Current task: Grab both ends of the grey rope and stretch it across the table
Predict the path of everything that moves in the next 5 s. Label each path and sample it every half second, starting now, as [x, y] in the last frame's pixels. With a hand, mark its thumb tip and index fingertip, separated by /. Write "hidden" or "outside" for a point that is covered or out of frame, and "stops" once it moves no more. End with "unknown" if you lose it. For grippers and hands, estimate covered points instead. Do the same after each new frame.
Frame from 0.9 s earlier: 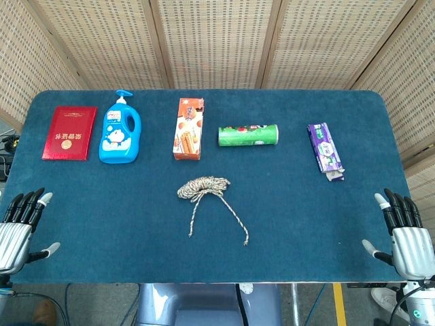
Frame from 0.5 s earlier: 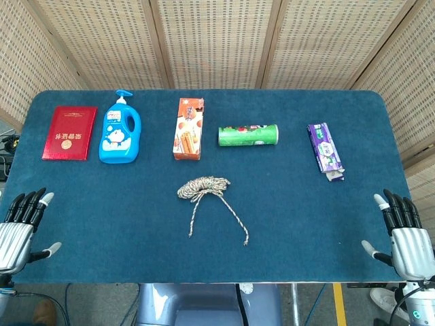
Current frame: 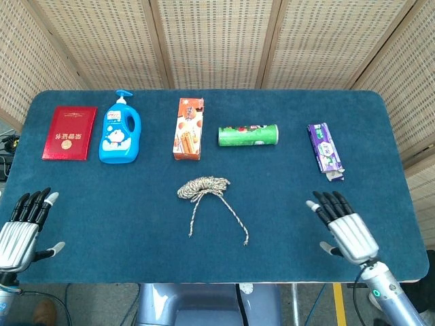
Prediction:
left robot hand: [64, 243]/[57, 194] [66, 240]/[61, 191] [67, 240]/[62, 191] [68, 240]/[63, 192] [68, 240]/[63, 192] [68, 240]/[62, 191] [67, 240]/[62, 191] [88, 233]/[92, 186] [134, 221]/[147, 201] [169, 223]/[183, 211] [183, 228]/[194, 221]
right robot hand: [322, 244]/[307, 202] [273, 244]/[252, 225] [246, 241]/[241, 234] [240, 237]/[237, 232] [239, 235]/[236, 230] [237, 233]/[234, 230] [234, 232]/[231, 229] [245, 225]/[242, 221] [254, 219]/[249, 214] stops

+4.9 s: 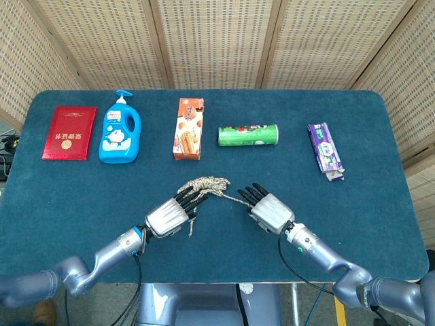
left robot hand: [181, 227]/[193, 219] [190, 232]/[197, 226] [191, 234]/[198, 229] [194, 233]/[200, 230] [195, 232]/[201, 231] [196, 232]/[202, 231] [194, 230]/[199, 229] [168, 215]/[173, 212] [137, 199]/[142, 194] [111, 189]/[115, 184] [103, 188]/[106, 182]
right robot hand: [253, 216]/[249, 211] [253, 215]/[249, 211] [255, 215]/[251, 211] [256, 217]/[251, 212] [256, 217]/[252, 212] [257, 217]/[253, 213] [257, 217]/[253, 212] [267, 213]/[263, 208] [285, 208]/[280, 202] [307, 203]/[303, 197] [318, 200]/[314, 194]

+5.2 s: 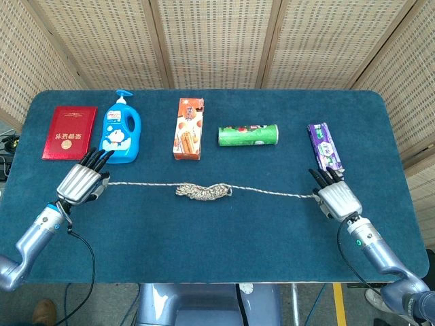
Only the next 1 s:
left robot hand: [104, 188]/[107, 182] [86, 200]/[90, 153] [50, 234]/[37, 185]
right robot hand: [317, 199]/[314, 194] [326, 211]/[319, 167] [351, 234]/[358, 187]

